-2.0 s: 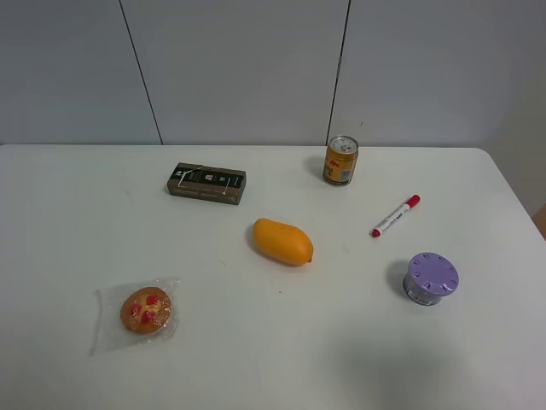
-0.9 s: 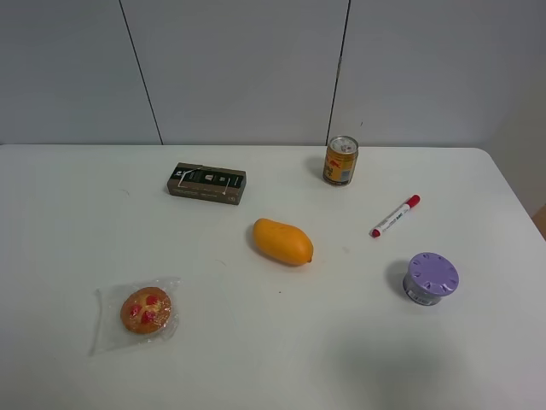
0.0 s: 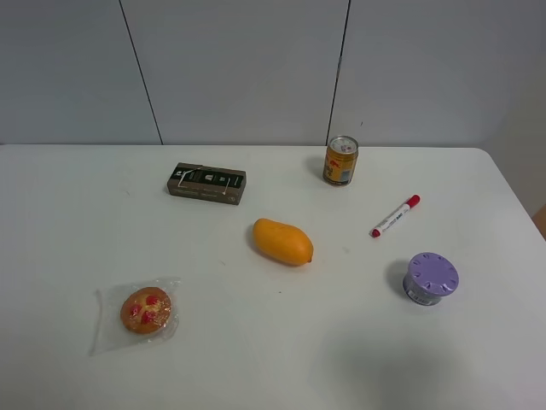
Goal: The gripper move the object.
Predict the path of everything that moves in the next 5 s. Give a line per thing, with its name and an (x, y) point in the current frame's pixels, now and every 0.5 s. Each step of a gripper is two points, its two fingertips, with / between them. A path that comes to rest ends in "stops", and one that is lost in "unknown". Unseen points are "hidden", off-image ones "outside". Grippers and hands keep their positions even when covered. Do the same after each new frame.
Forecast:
black robot gripper: outside outside outside outside outside outside (439, 197)/(439, 178) (363, 175)/(360, 160) (329, 202)/(336, 184) (297, 226)/(307, 203) (271, 236)/(283, 211)

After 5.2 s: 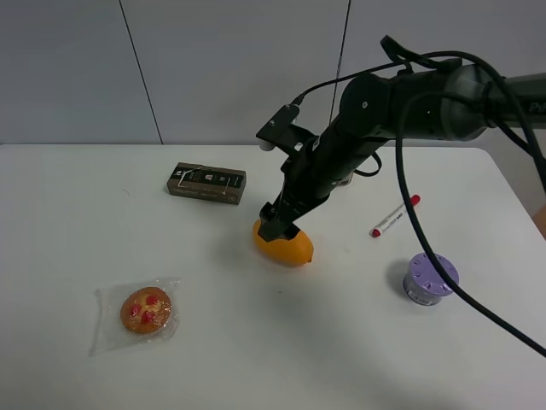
orange mango: (282, 242) (282, 242) (282, 242) (282, 242) (282, 241) (296, 219) (314, 192) (386, 190) (463, 193) (481, 198) (465, 194)
black robot gripper: (264, 238)/(276, 214) (267, 247)/(281, 221) (268, 255)/(284, 229) (266, 258)/(282, 233) (265, 257)/(281, 234) (279, 236)/(295, 212) (296, 211)/(311, 185) (366, 206)/(379, 181) (441, 206)/(452, 182) (461, 212)/(470, 190) (446, 208)/(454, 187)

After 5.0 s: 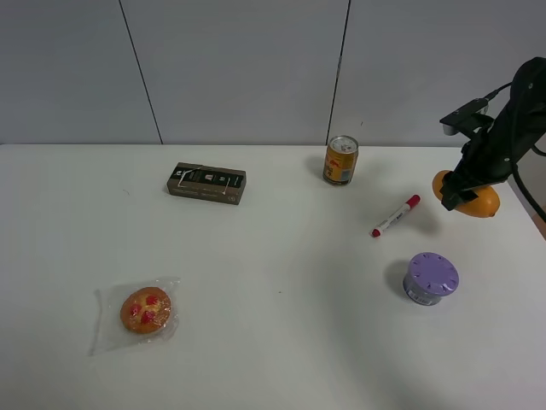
orange mango: (466, 194) (456, 198) (445, 202) (439, 207) stops
red and white marker: (396, 215) (396, 215) (396, 215) (372, 205) (349, 198) stops
black robot gripper: (447, 208)/(455, 187) (438, 210)/(446, 190) (429, 212)/(437, 193) (433, 197)/(436, 177) (458, 146)/(450, 133) (513, 91)/(510, 78) outside outside outside outside outside

